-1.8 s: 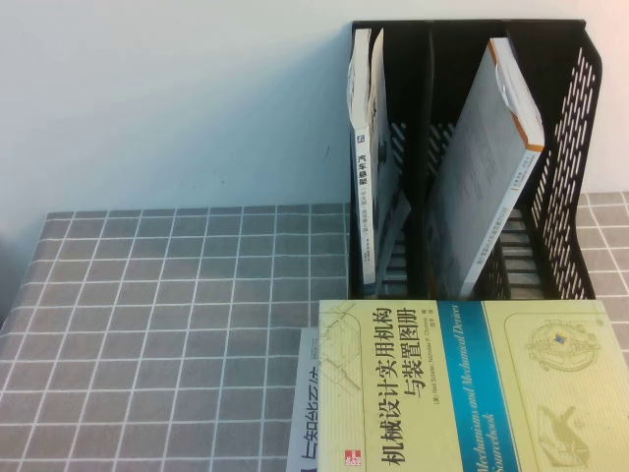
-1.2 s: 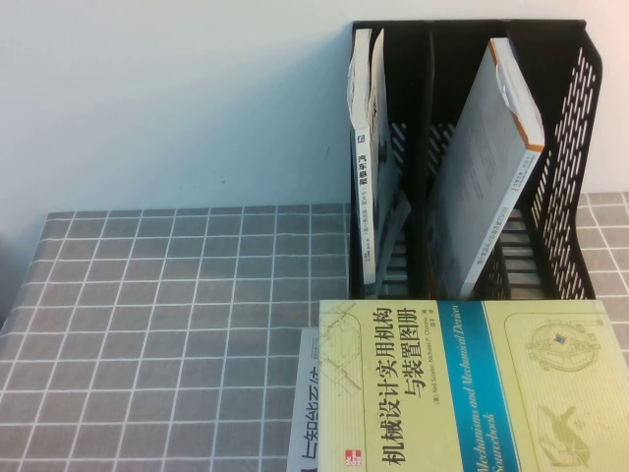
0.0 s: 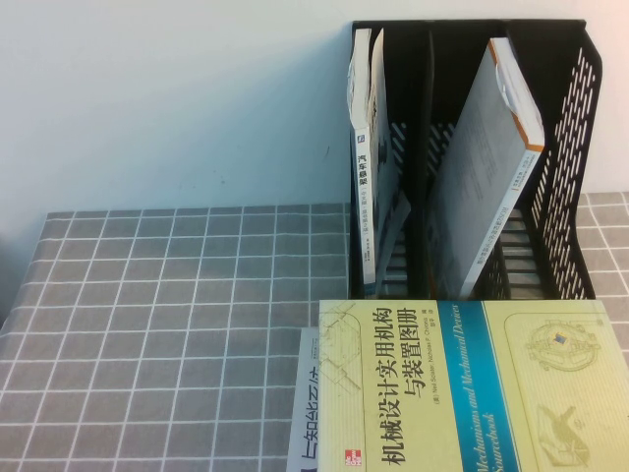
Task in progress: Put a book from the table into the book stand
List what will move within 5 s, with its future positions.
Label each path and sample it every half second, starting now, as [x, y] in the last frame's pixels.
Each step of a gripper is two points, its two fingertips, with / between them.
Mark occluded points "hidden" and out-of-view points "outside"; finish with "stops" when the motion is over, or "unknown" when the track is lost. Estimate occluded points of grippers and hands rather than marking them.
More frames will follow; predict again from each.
yellow book with blue spine: [477, 395] [477, 395] [477, 395] [477, 395] [477, 395] [477, 395] [460, 391] [423, 387] [412, 386] [409, 384] [405, 384]
robot's left gripper: outside outside outside outside outside [177, 361]/[177, 361] [217, 349]/[227, 342] [246, 362]/[270, 328] [261, 388]/[285, 351] [238, 400]/[257, 362] [252, 400]/[266, 361]
robot's right gripper: outside outside outside outside outside outside [626, 403]/[626, 403] [585, 408]/[585, 408] [572, 405]/[572, 405] [572, 404]/[572, 404] [566, 398]/[566, 398]

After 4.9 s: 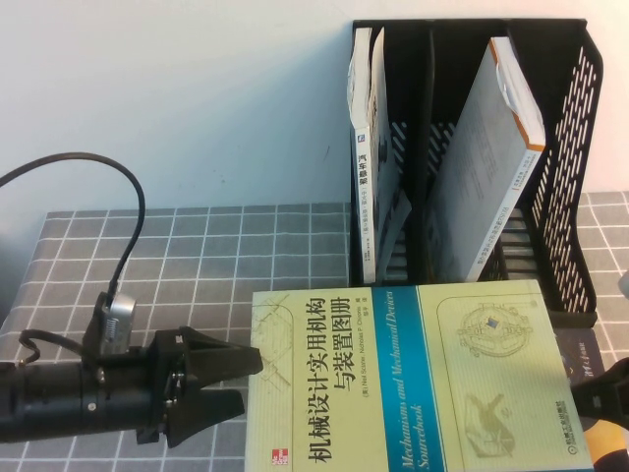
yellow book with blue spine: [407, 383] [396, 386] [387, 387] [387, 387] [385, 382] [374, 343] [474, 219] [535, 149] [521, 137] [505, 129] [480, 114]
grey book with orange stripe: [484, 171] [484, 171] [484, 171] [484, 171] [484, 171] [484, 171] [484, 171] [477, 172] [471, 173] [465, 172] [451, 169]
robot's left gripper: [250, 400]/[263, 361] [284, 410]/[300, 374] [286, 407]/[298, 381] [280, 416]/[292, 390] [280, 409]/[288, 391] [268, 318]/[273, 304] [362, 143]/[379, 132] [492, 16]/[516, 2] outside outside outside
robot's right gripper: [568, 400]/[568, 400] [541, 404]/[541, 404] [540, 405]/[540, 405] [541, 407]/[541, 407] [552, 390]/[552, 390] outside outside outside outside outside outside

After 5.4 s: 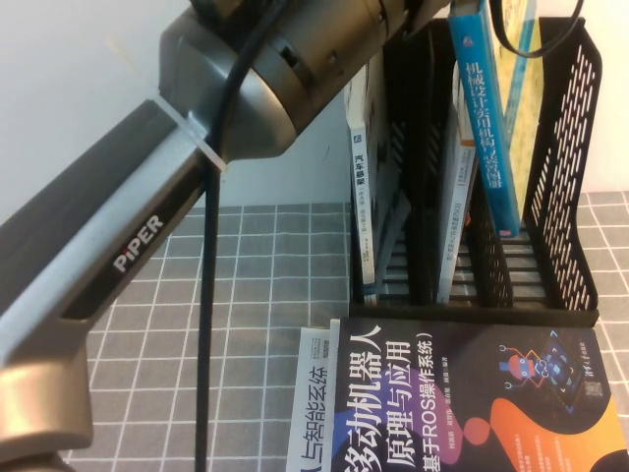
yellow book with blue spine: [498, 106] [512, 146] [513, 157] [521, 177] [528, 176] stops
grey book with orange stripe: [457, 169] [448, 169] [444, 168] stops
robot's left gripper: outside outside [507, 16]/[534, 10] [513, 49]/[543, 42] outside outside outside [269, 145]/[269, 145] [315, 221]/[316, 221] [95, 260]/[95, 260] outside

